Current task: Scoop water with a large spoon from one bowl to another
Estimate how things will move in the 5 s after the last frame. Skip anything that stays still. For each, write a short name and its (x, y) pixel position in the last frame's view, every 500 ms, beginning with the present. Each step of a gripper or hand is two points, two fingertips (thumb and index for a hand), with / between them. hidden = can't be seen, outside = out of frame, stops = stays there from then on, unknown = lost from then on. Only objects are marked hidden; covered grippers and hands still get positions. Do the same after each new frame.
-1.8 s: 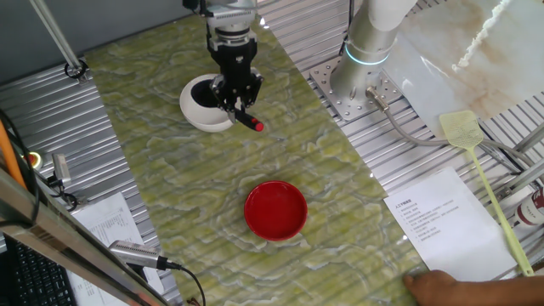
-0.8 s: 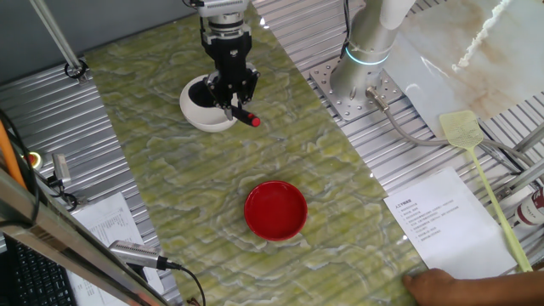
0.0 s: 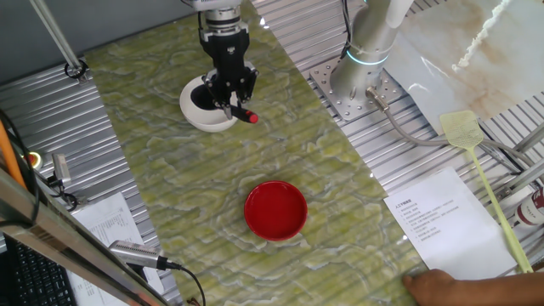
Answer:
black ladle with red-tipped handle: (224, 104) (223, 103) (223, 102) (222, 103) (222, 103) (221, 105) (222, 108) (224, 113) (226, 119) (229, 125) (230, 129)
gripper: (239, 114)/(231, 117) (238, 111)/(230, 114) (238, 110)/(230, 112) (237, 111)/(229, 113) (237, 111)/(229, 113) (236, 113)/(229, 116) (236, 116)/(228, 119) (239, 120)/(231, 122) (241, 127)/(233, 130) (244, 135)/(236, 138) (245, 138)/(237, 141)

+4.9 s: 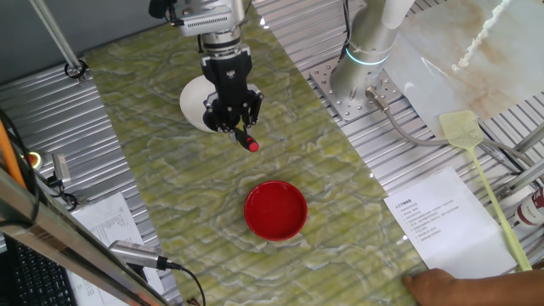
black ladle with red-tipped handle: (230, 129) (230, 129) (229, 128) (230, 130) (234, 136) (240, 144) (244, 151) (249, 158) stops
human hand on the right: (406, 277)/(419, 274) (406, 278)/(419, 274) (406, 278)/(419, 275) (413, 280)/(425, 276) (421, 284)/(432, 280) stops
gripper: (245, 138)/(237, 141) (245, 138)/(237, 140) (244, 138)/(236, 141) (246, 139)/(238, 142) (250, 145)/(242, 148) (255, 153)/(247, 156) (260, 160)/(252, 163) (265, 171)/(256, 174) stops

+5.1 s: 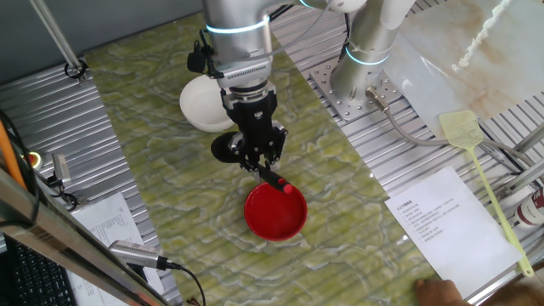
black ladle with red-tipped handle: (251, 162) (256, 174) (261, 182) (265, 188) (267, 190) (266, 190) (268, 190) (274, 199) (281, 208) (285, 213) (289, 217)
gripper: (268, 174)/(260, 177) (273, 186)/(265, 189) (278, 195)/(270, 198) (283, 201)/(275, 204) (284, 202)/(276, 205) (284, 202)/(276, 206) (286, 204)/(278, 207) (294, 213)/(285, 217) (299, 219)/(291, 222) (303, 224)/(295, 227) (306, 229)/(298, 232)

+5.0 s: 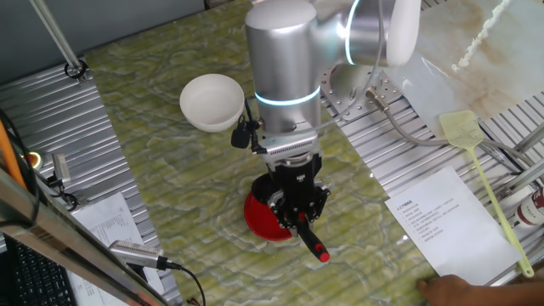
black ladle with red-tipped handle: (289, 217) (288, 216) (287, 217) (288, 220) (291, 225) (291, 227) stops
gripper: (306, 227)/(298, 230) (306, 228)/(298, 232) (306, 229)/(297, 232) (306, 231)/(297, 234) (308, 236)/(300, 240) (308, 239)/(300, 242) stops

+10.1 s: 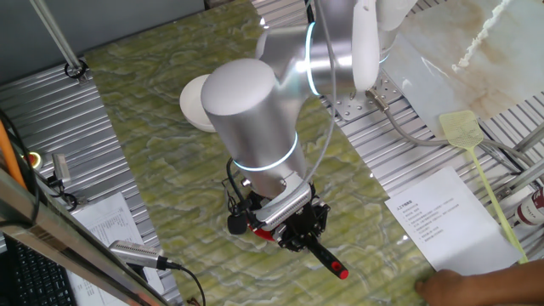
human hand on the left: outside outside outside outside outside (315, 196)/(246, 213) (313, 104)/(214, 131) (315, 104)/(219, 129) (316, 103)/(225, 127) (314, 102)/(220, 127) (309, 99)/(208, 128)
gripper: (316, 240)/(309, 246) (316, 239)/(309, 245) (316, 240)/(309, 245) (316, 241)/(309, 246) (321, 241)/(314, 246) (323, 240)/(316, 245) stops

